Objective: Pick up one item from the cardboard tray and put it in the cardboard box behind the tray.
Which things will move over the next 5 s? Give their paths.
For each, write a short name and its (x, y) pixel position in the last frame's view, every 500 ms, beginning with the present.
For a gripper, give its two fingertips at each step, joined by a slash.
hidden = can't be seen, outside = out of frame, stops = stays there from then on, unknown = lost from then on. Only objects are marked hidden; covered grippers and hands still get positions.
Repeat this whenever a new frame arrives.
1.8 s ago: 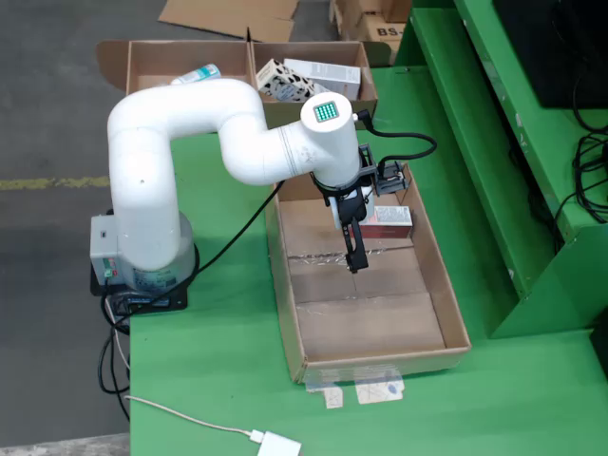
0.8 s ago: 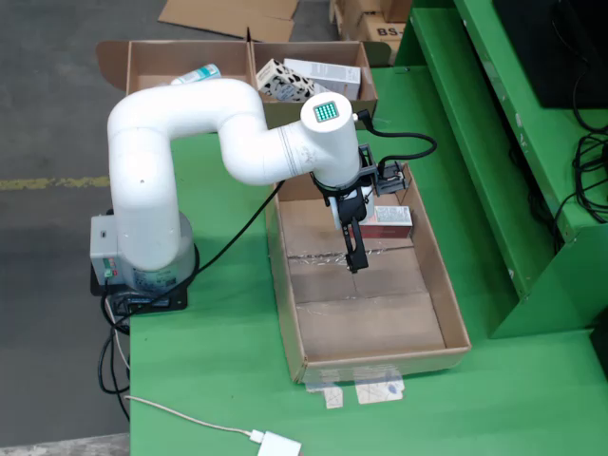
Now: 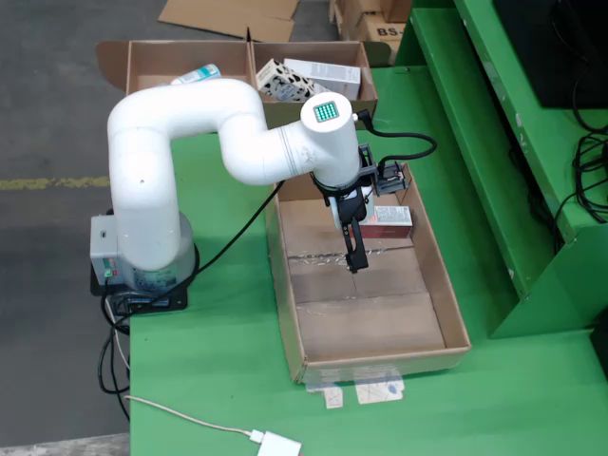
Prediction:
black two-finger gripper: (353, 271)/(346, 224) (353, 271)/(346, 224) (353, 271)/(346, 224) (350, 272)/(343, 226) (347, 254)/(340, 208) (349, 227)/(341, 182) (348, 199)/(340, 155) (357, 194)/(347, 151) (367, 199)/(356, 156) (374, 211)/(364, 167) (382, 218)/(372, 174)

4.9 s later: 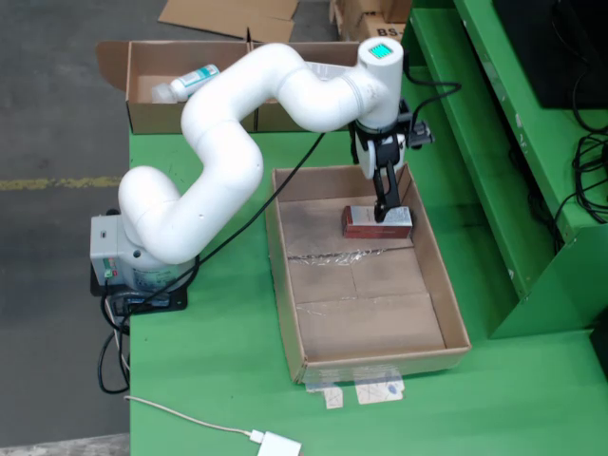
black two-finger gripper: (379, 220)/(370, 176) (392, 208)/(382, 165) (400, 200)/(390, 158) (392, 212)/(382, 170) (384, 224)/(374, 182) (380, 232)/(370, 189) (379, 236)/(368, 193) (378, 240)/(367, 198) (377, 247)/(367, 205) (371, 259)/(362, 215) (379, 255)/(369, 212)

